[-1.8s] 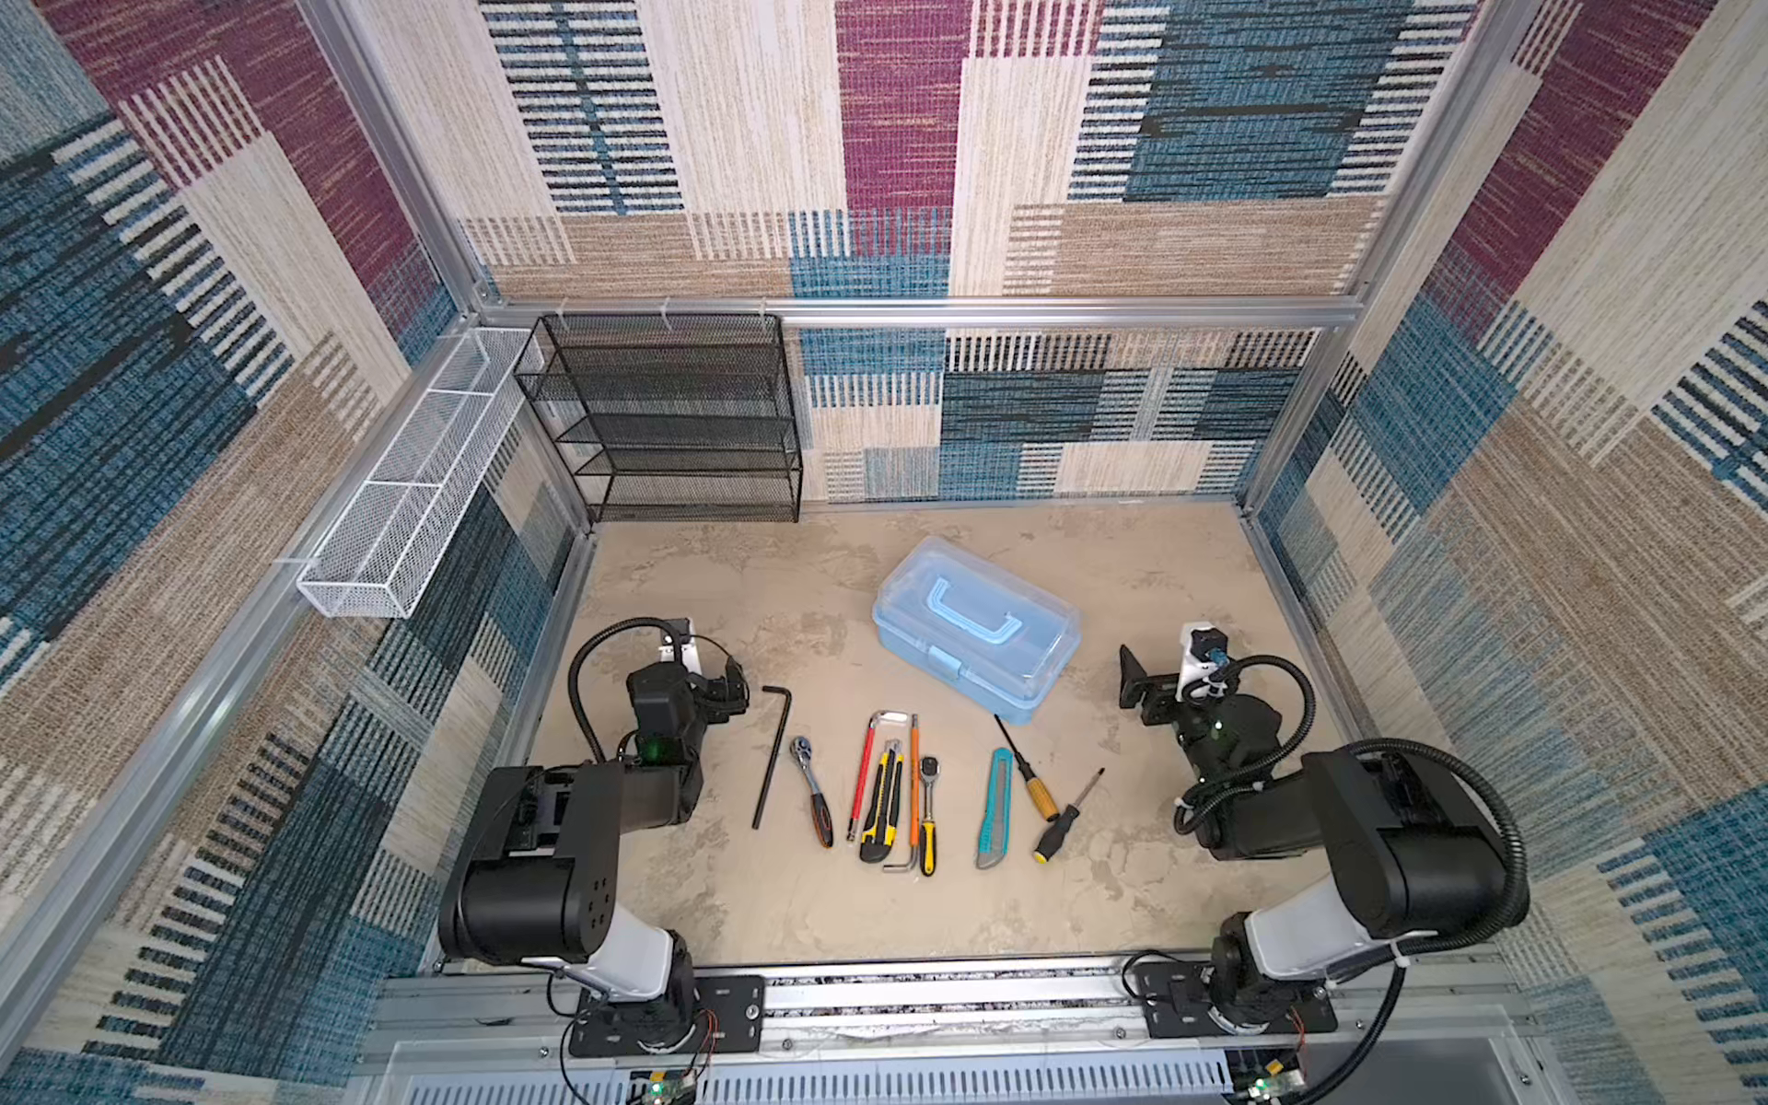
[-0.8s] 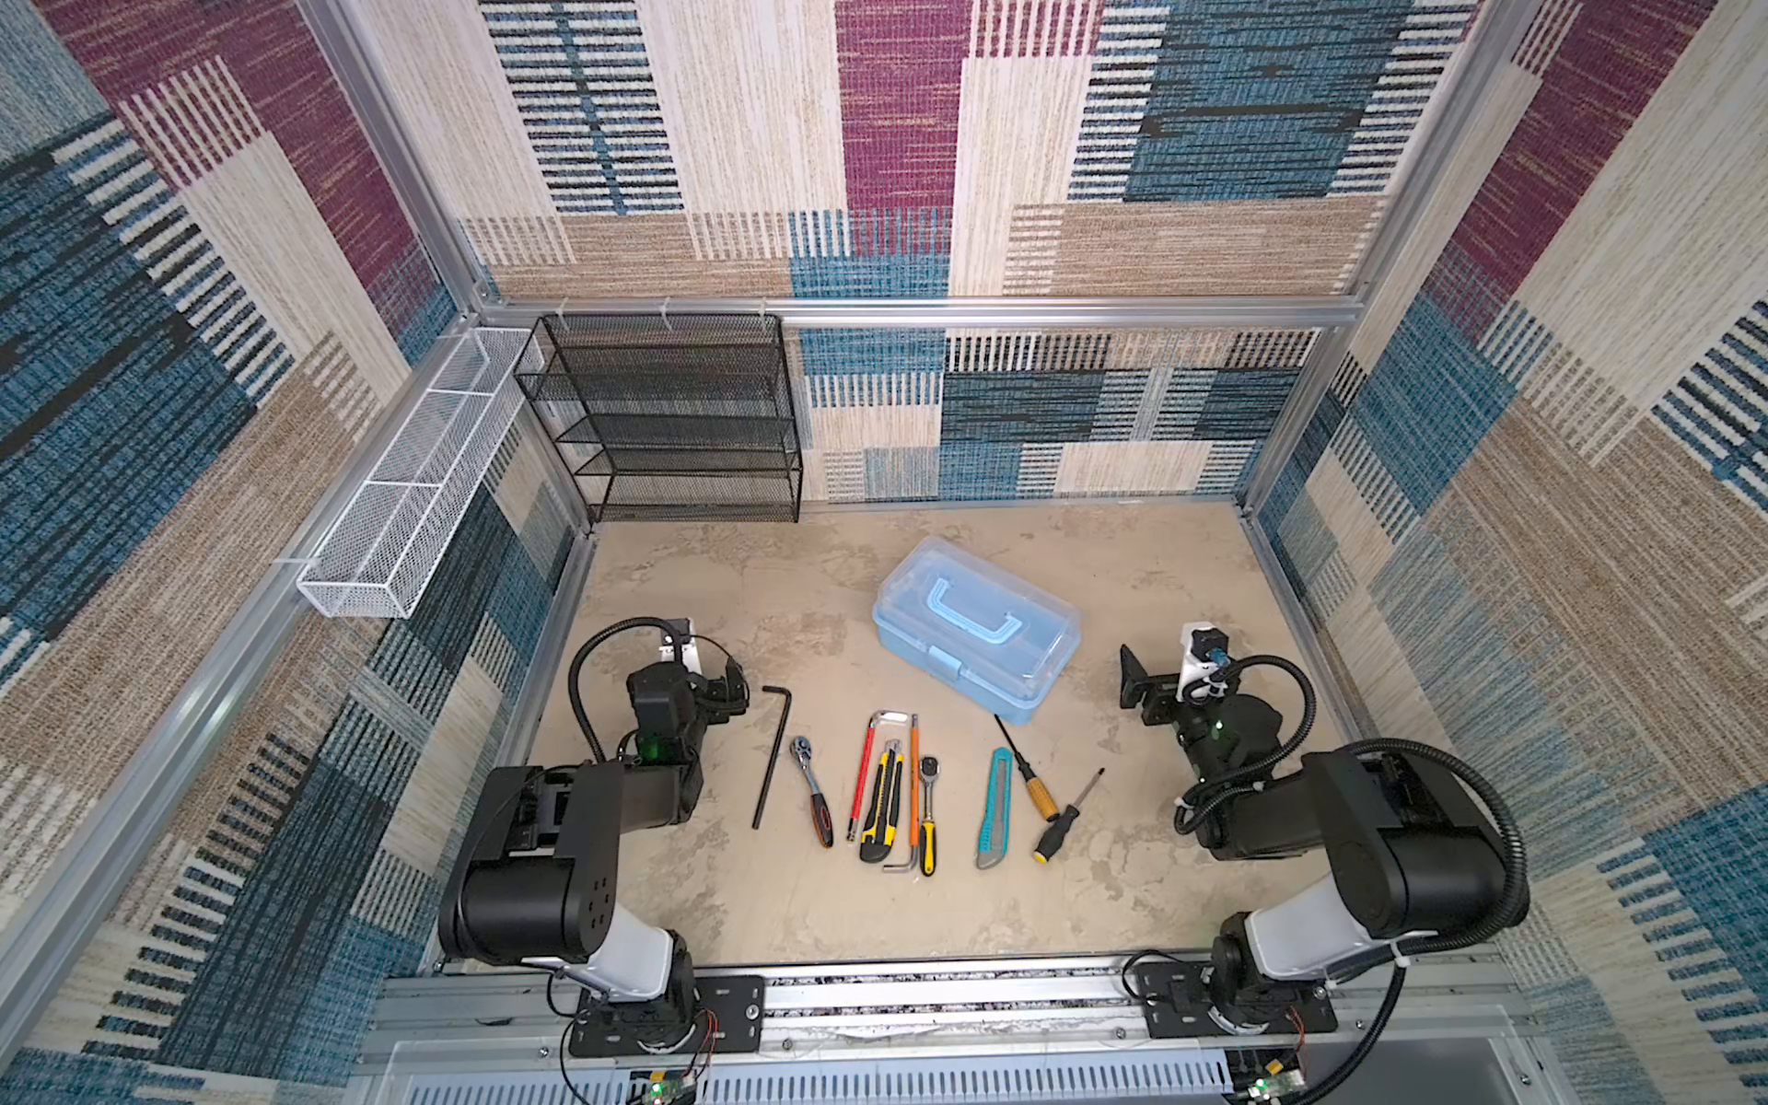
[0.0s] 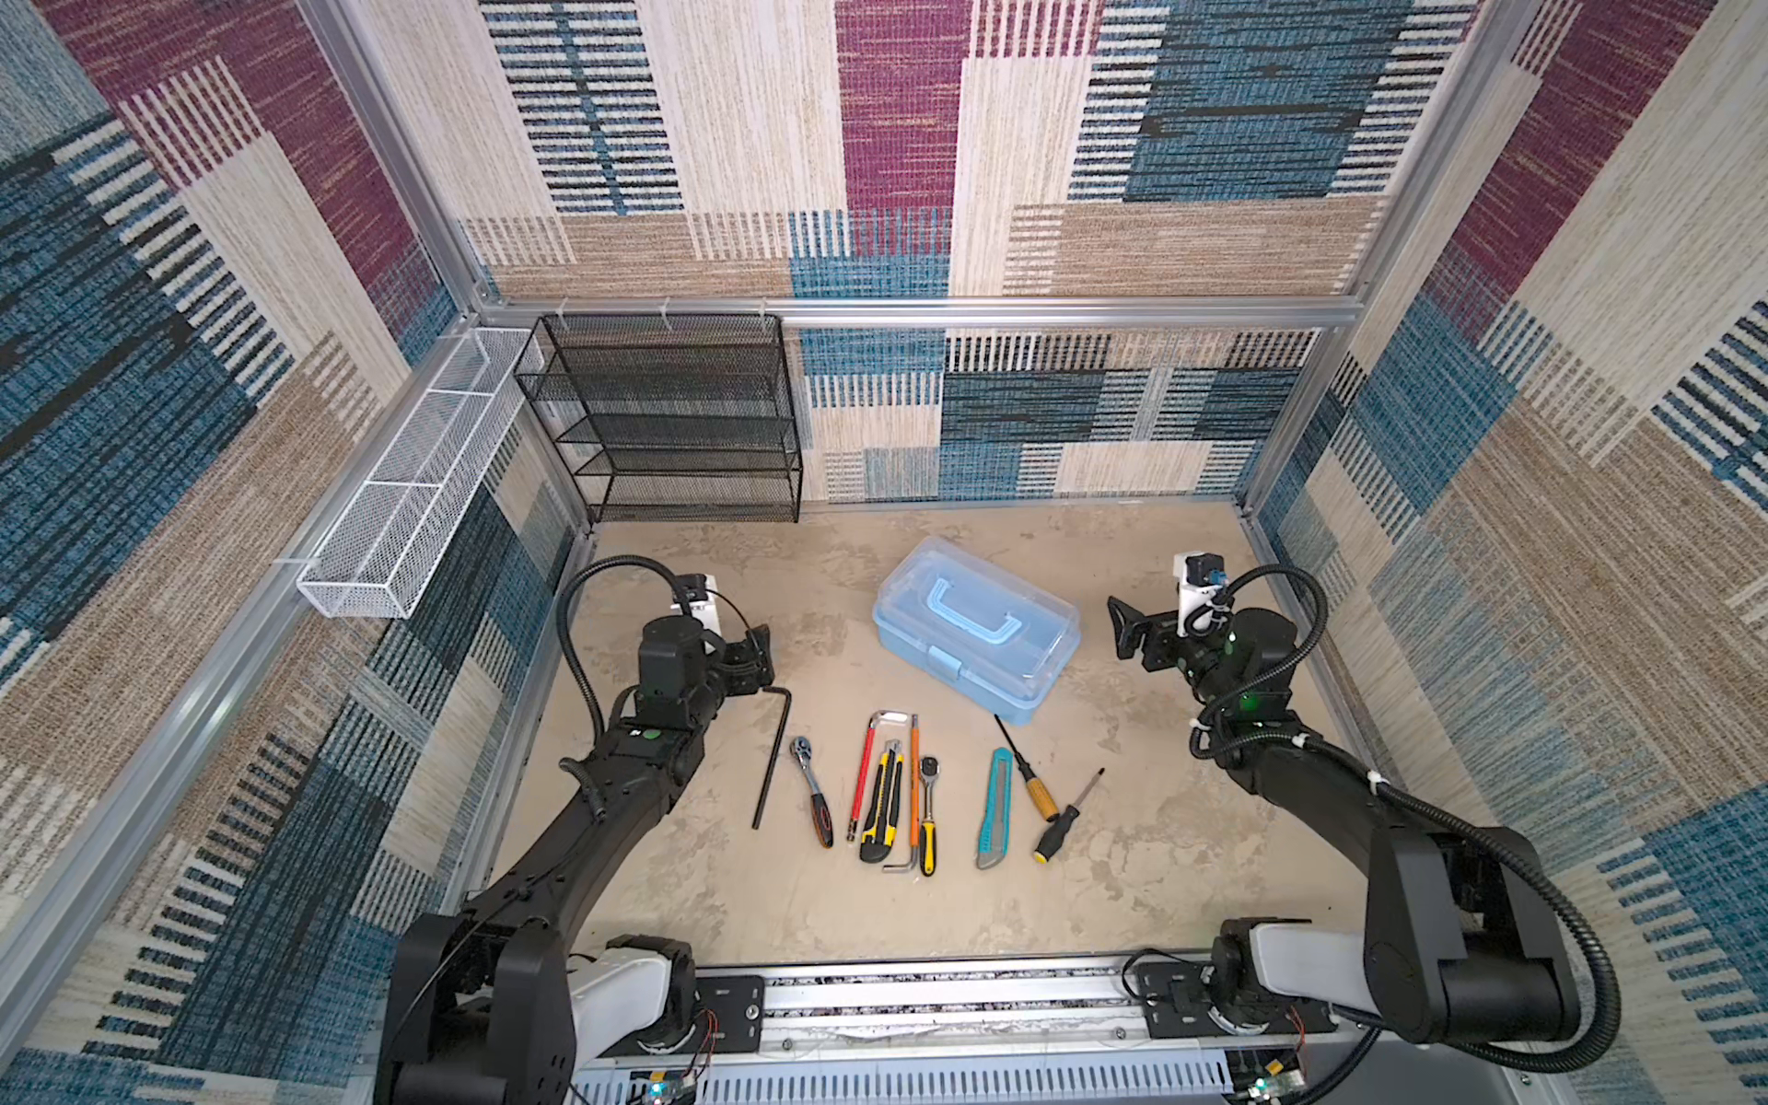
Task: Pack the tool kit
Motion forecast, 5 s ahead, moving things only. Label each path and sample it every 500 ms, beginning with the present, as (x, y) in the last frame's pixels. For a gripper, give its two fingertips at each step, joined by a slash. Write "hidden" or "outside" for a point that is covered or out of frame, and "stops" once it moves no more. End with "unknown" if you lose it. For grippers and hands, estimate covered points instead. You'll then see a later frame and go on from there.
blue toolbox with clear lid: (975, 627) (975, 627) (975, 627) (977, 627) (988, 625) (1005, 624) stops
robot's left gripper: (705, 636)/(762, 629) (818, 659)/(866, 665) (887, 675)/(922, 682) (903, 668)/(930, 672) (911, 649)/(939, 653) (922, 638)/(949, 641) (940, 628)/(967, 630) (932, 639)/(962, 640) (925, 657)/(955, 654) stops
robot's right gripper: (1111, 600)/(1176, 587) (1029, 577)/(1081, 543) (990, 595)/(1030, 554) (983, 591)/(1015, 548) (982, 601)/(1011, 563) (994, 612)/(1028, 581) (1012, 607)/(1054, 596) (1003, 597)/(1054, 585) (1002, 597)/(1043, 582) stops

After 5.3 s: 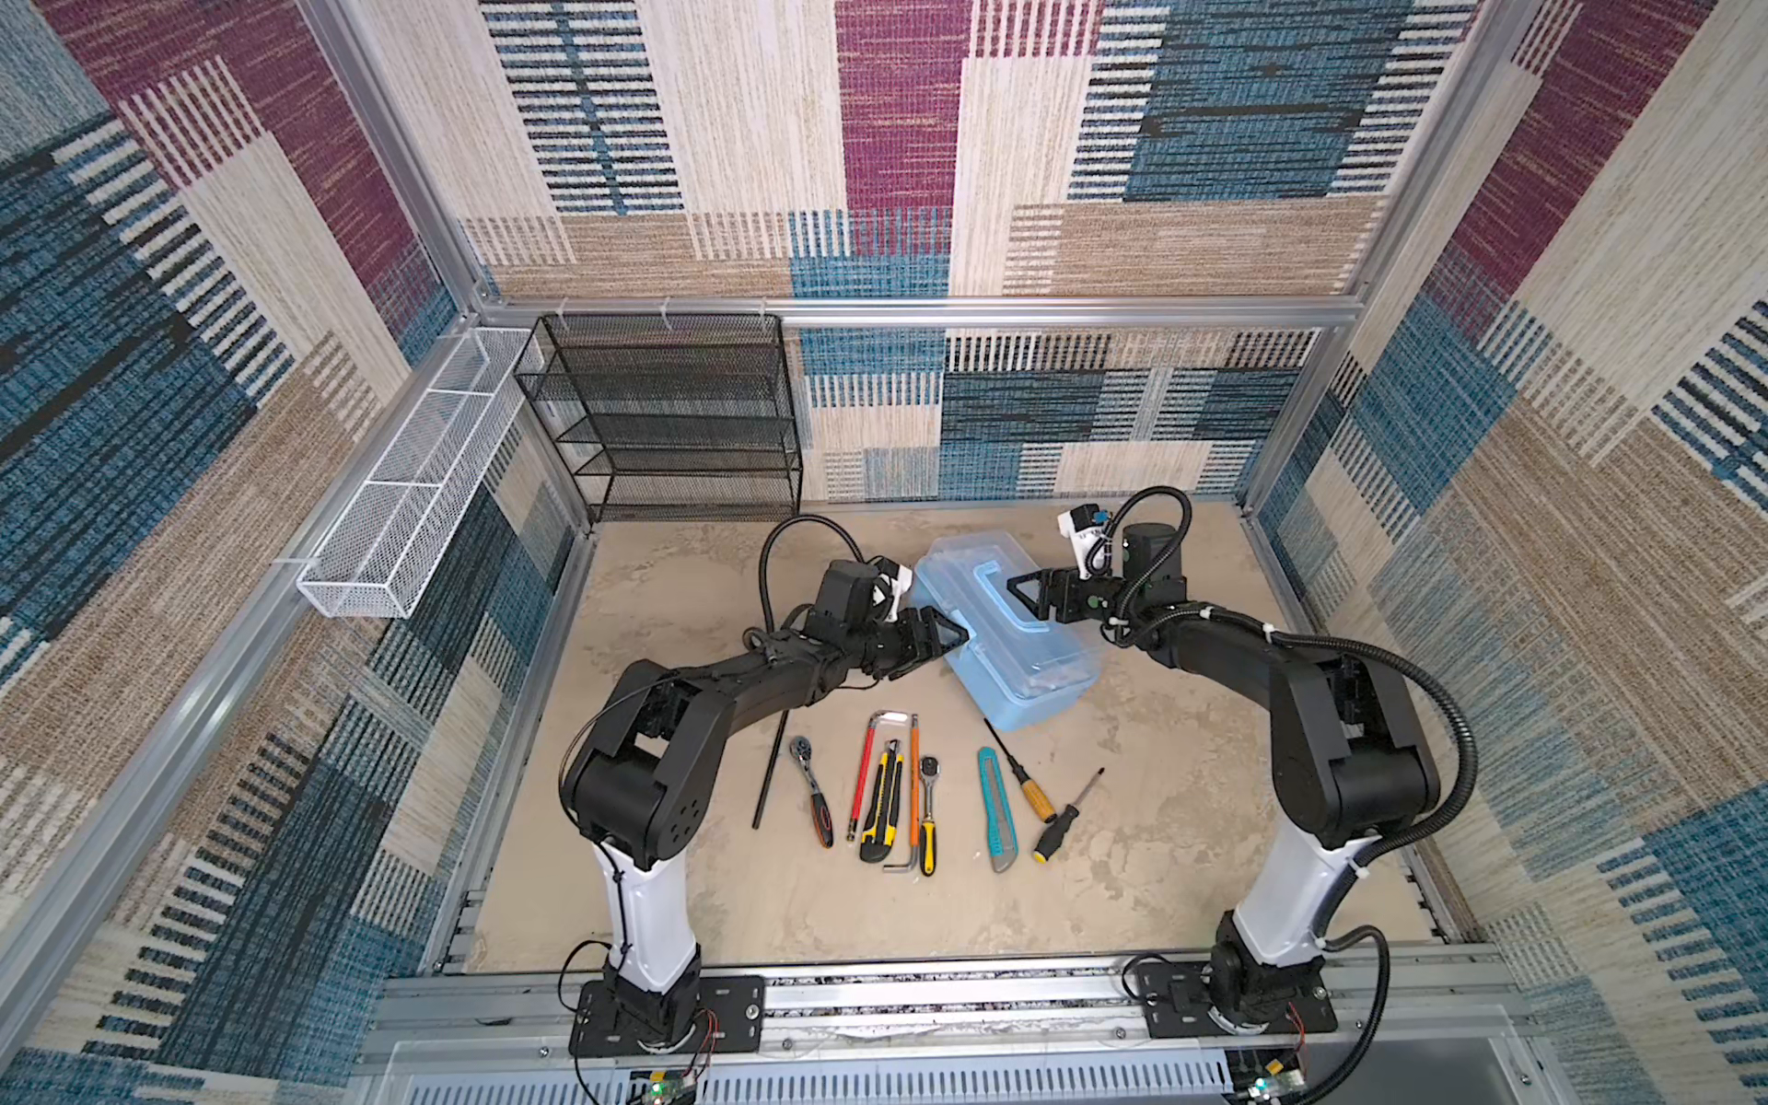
robot's left gripper: (938, 653)/(968, 637) (946, 650)/(973, 627) (954, 639)/(979, 610) (963, 630)/(982, 601) (967, 621)/(979, 593) (968, 617)/(976, 588) (969, 616)/(974, 588) (979, 588)/(980, 567) (978, 584)/(977, 565) (964, 583)/(972, 560) (938, 612)/(961, 590)
robot's right gripper: (1008, 593)/(1041, 589) (1014, 596)/(1044, 598) (1018, 594)/(1049, 598) (1023, 591)/(1054, 597) (1028, 590)/(1059, 596) (1031, 590)/(1062, 598) (1031, 591)/(1062, 598) (1031, 608)/(1058, 617) (1026, 631)/(1053, 640) stops

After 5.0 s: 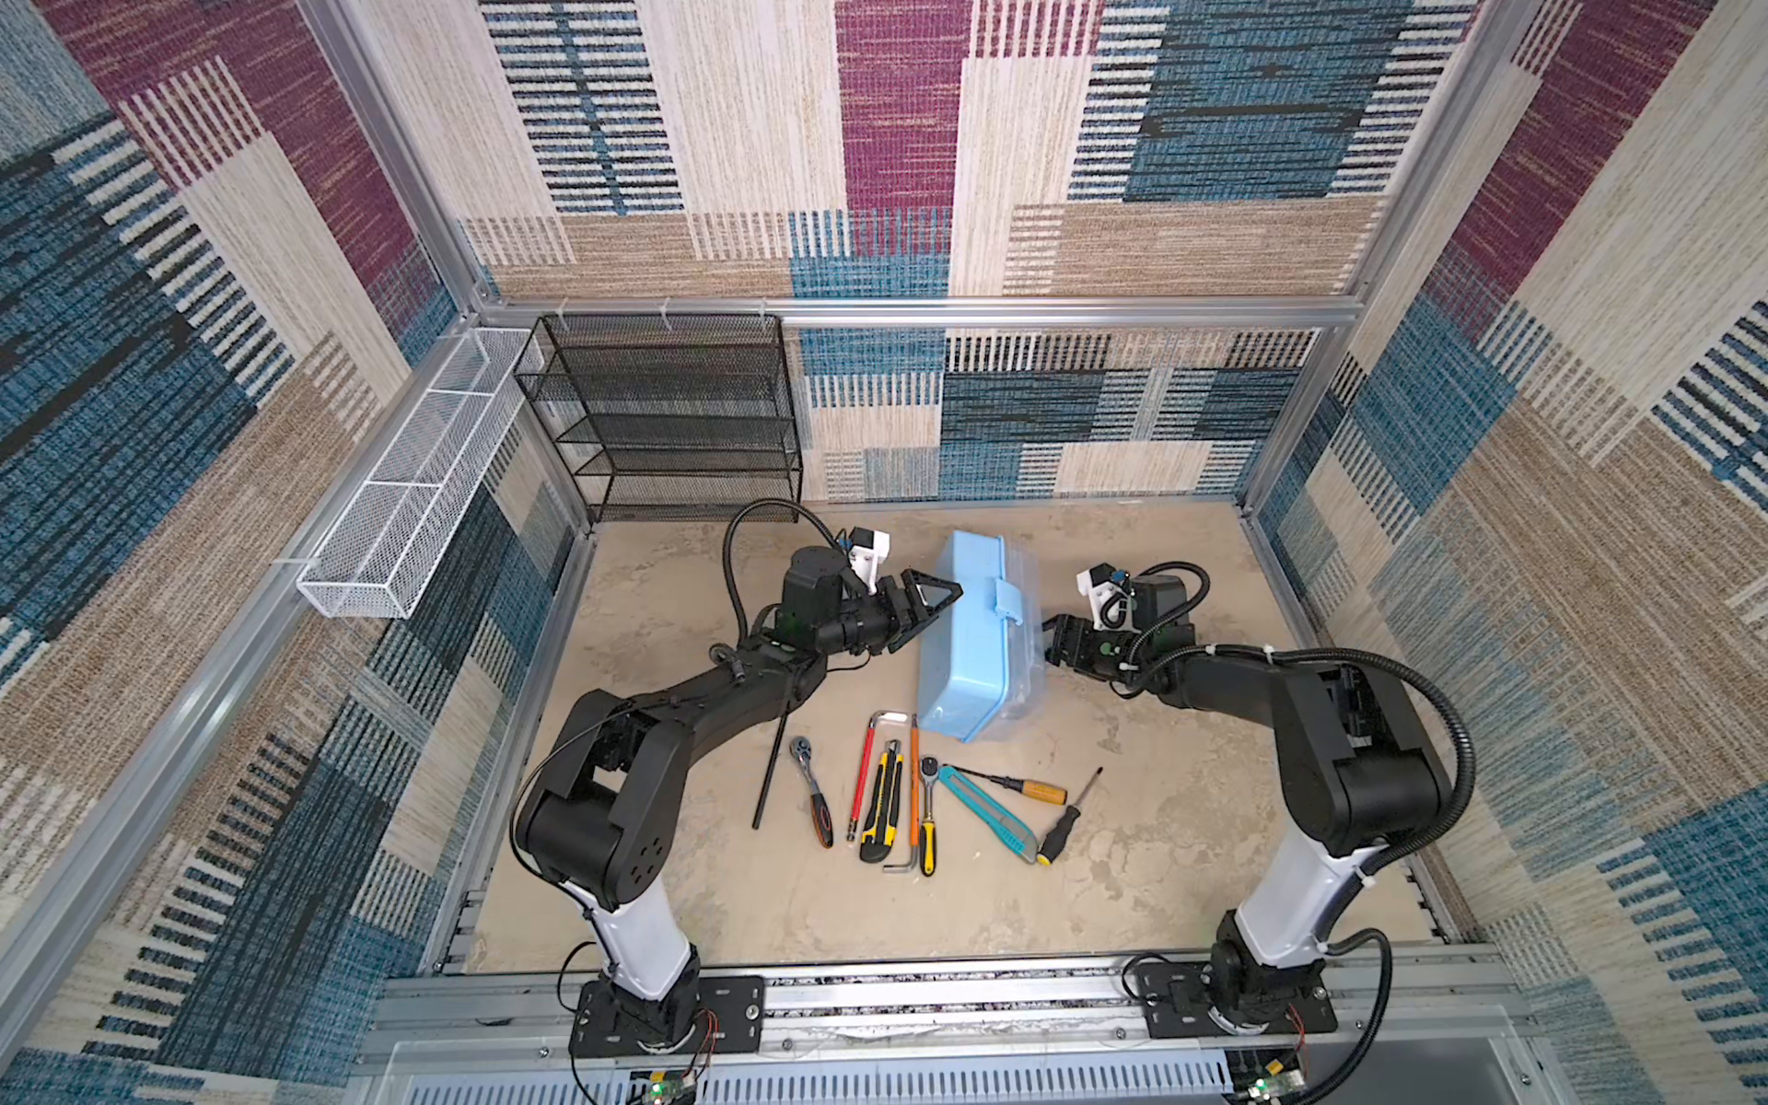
robot's left gripper: (937, 612)/(961, 590) (937, 637)/(967, 616) (959, 633)/(987, 613) (961, 664)/(988, 645) (924, 670)/(955, 651) (901, 679)/(937, 662) (901, 681)/(937, 664) (906, 678)/(940, 661) (917, 667)/(947, 649) (939, 640)/(960, 620) (952, 620)/(964, 601)
robot's right gripper: (1022, 636)/(1052, 648) (1020, 630)/(1046, 642) (1033, 592)/(1061, 604) (1036, 582)/(1068, 589) (1020, 601)/(1060, 605) (994, 603)/(1042, 599) (982, 604)/(1029, 594) (982, 605)/(1025, 594) (983, 602)/(1022, 597) stops

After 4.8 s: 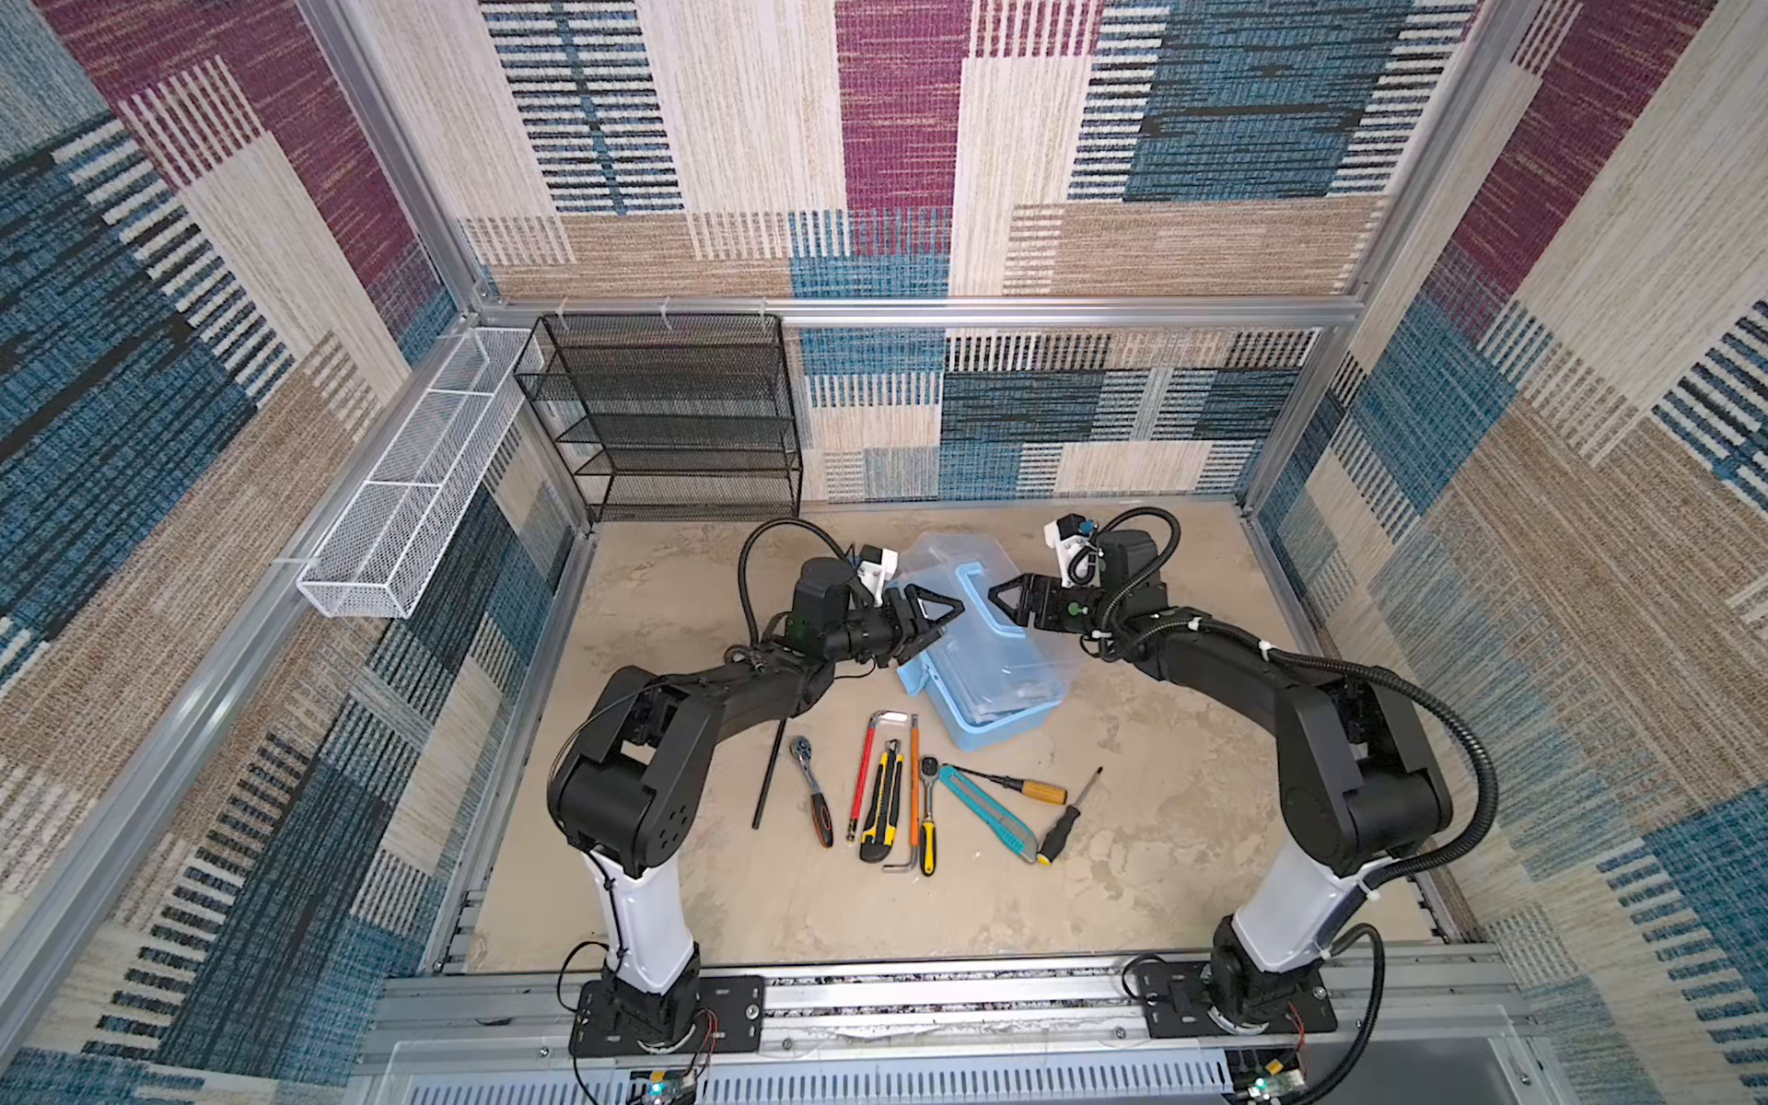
blue toolbox with clear lid: (978, 638) (973, 625) (954, 611) (942, 608) (932, 604) (914, 599) (905, 592) (893, 600) stops
robot's left gripper: (948, 628)/(964, 609) (953, 609)/(961, 597) (964, 565)/(966, 559) (968, 557)/(969, 552) (964, 548)/(966, 544) (965, 543)/(968, 539) (974, 544)/(978, 541) (961, 551)/(969, 546) (955, 563)/(984, 549) (901, 576)/(937, 560) (890, 605)/(927, 590)
robot's right gripper: (988, 595)/(1022, 600) (993, 588)/(1025, 598) (994, 569)/(1036, 583) (999, 578)/(1042, 594) (1025, 589)/(1074, 603) (1051, 613)/(1106, 626) (1063, 633)/(1121, 645) (1065, 637)/(1124, 649) (1065, 647)/(1124, 659) stops

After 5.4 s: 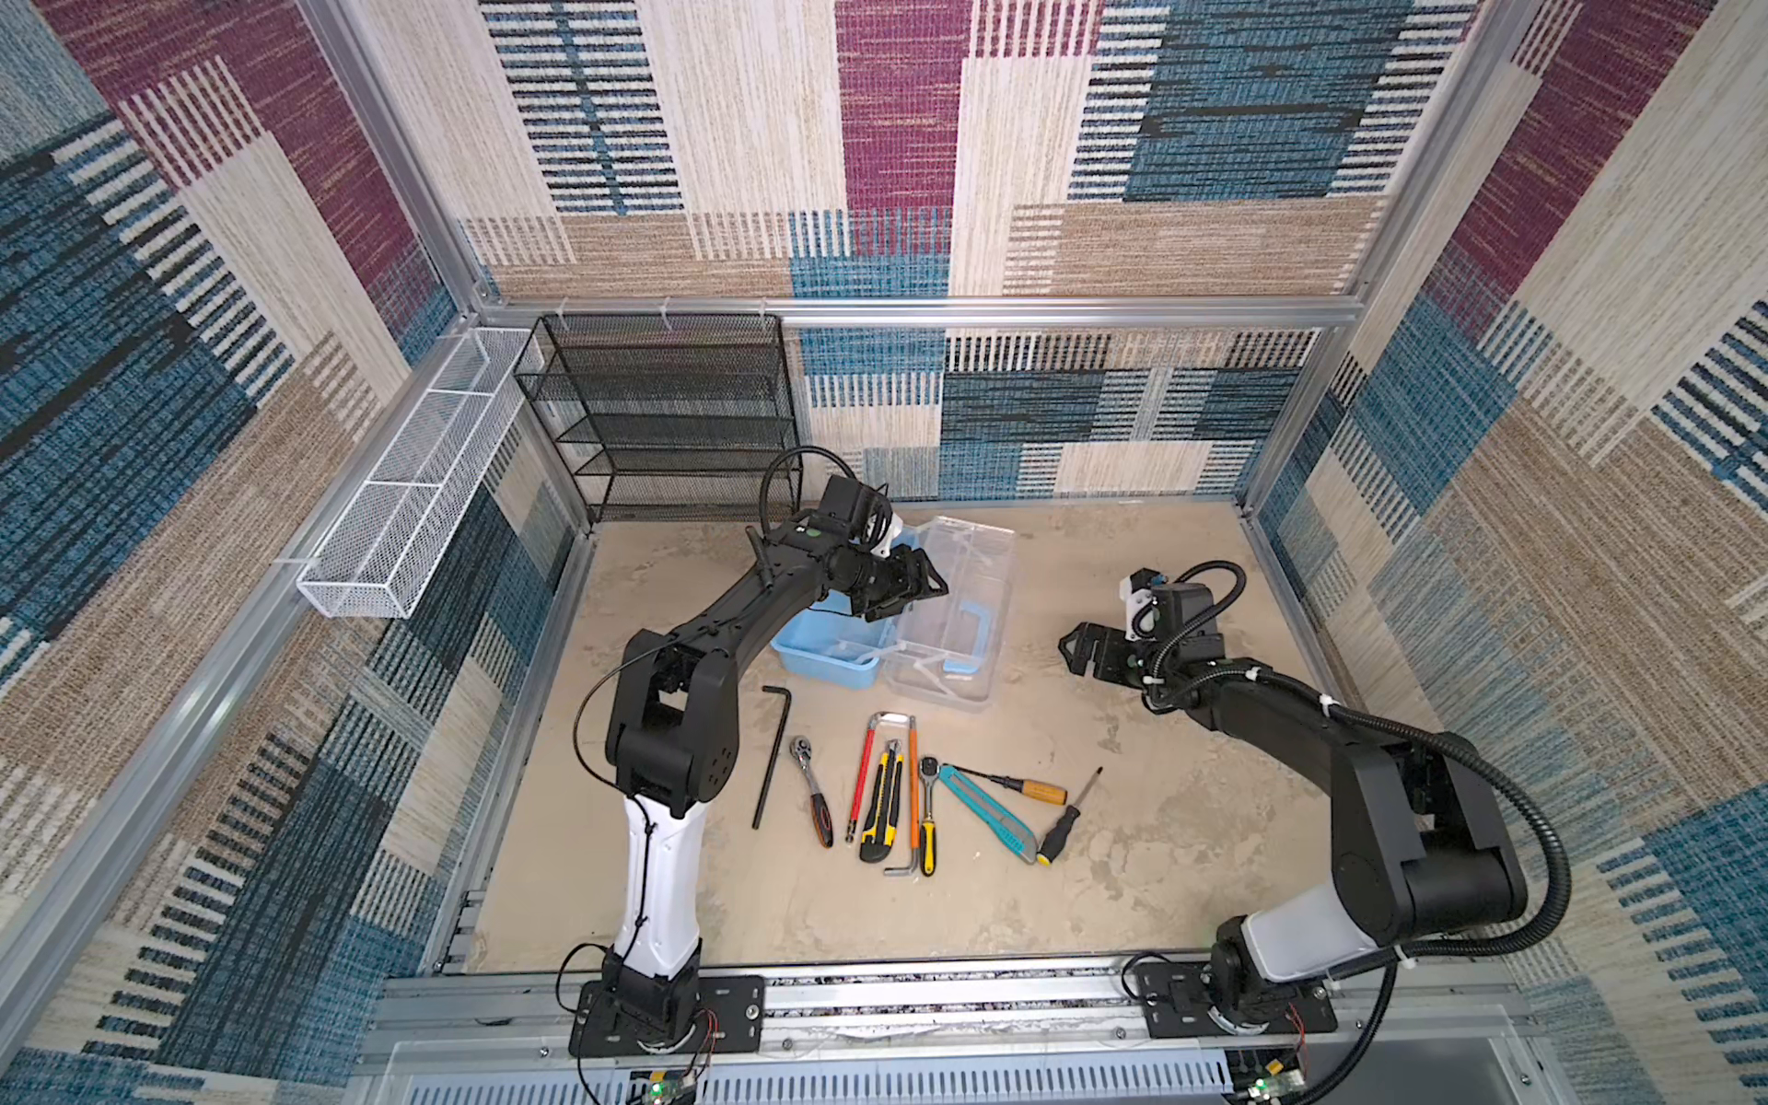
blue toolbox with clear lid: (898, 611) (936, 604) (964, 602) stops
black and yellow screwdriver: (1066, 820) (1066, 820) (1066, 820) (1066, 820) (1066, 820) (1066, 820) (1076, 815) (1092, 780) (1096, 741) stops
robot's left gripper: (914, 606)/(949, 590) (966, 599)/(997, 581) (984, 586)/(1015, 565) (948, 579)/(986, 560) (904, 601)/(948, 589) (871, 612)/(920, 605) (849, 617)/(902, 613) (837, 628)/(891, 624) (828, 643)/(882, 640) stops
robot's right gripper: (1062, 643)/(1117, 657) (1082, 661)/(1131, 675) (1099, 701)/(1141, 720) (1083, 752)/(1115, 770) (1072, 779)/(1098, 797) (1075, 791)/(1091, 803) (1074, 781)/(1081, 786) (1097, 749)/(1100, 750) (1099, 701)/(1117, 707) (1083, 711)/(1100, 716) (1095, 713)/(1098, 714)

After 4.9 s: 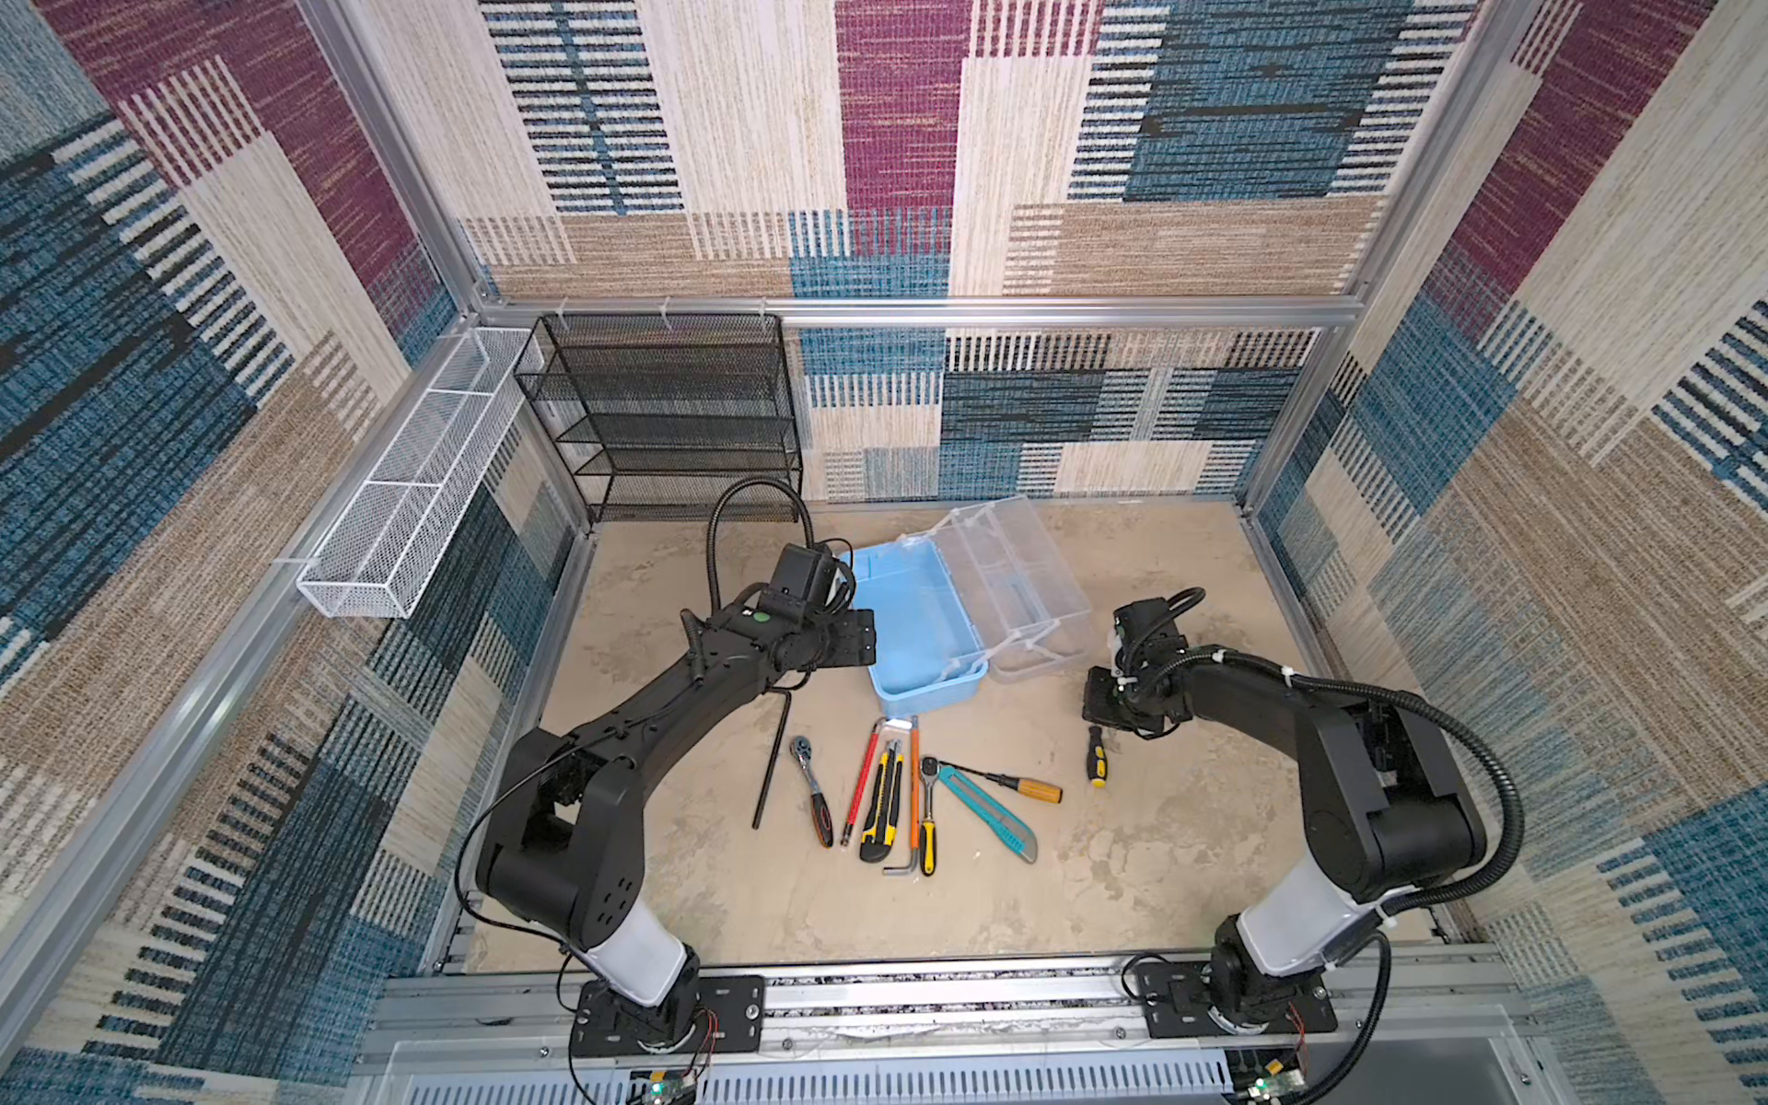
black and yellow screwdriver: (1097, 743) (1105, 727) (1107, 682) (1094, 595) (1027, 564) (997, 580) stops
robot's left gripper: (819, 642)/(874, 638) (808, 656)/(863, 650) (805, 657)/(858, 648) (807, 657)/(860, 648) (805, 660)/(858, 650) stops
robot's right gripper: (1095, 714)/(1098, 715) (1103, 691)/(1106, 692) (1109, 645)/(1112, 646) (1103, 548)/(1106, 549) (1008, 512)/(1011, 512) (979, 544)/(982, 544) (975, 537)/(1006, 533) (1011, 662)/(1052, 642) (1004, 766)/(1032, 732) (1013, 795)/(1031, 759) (1009, 796)/(1017, 777)

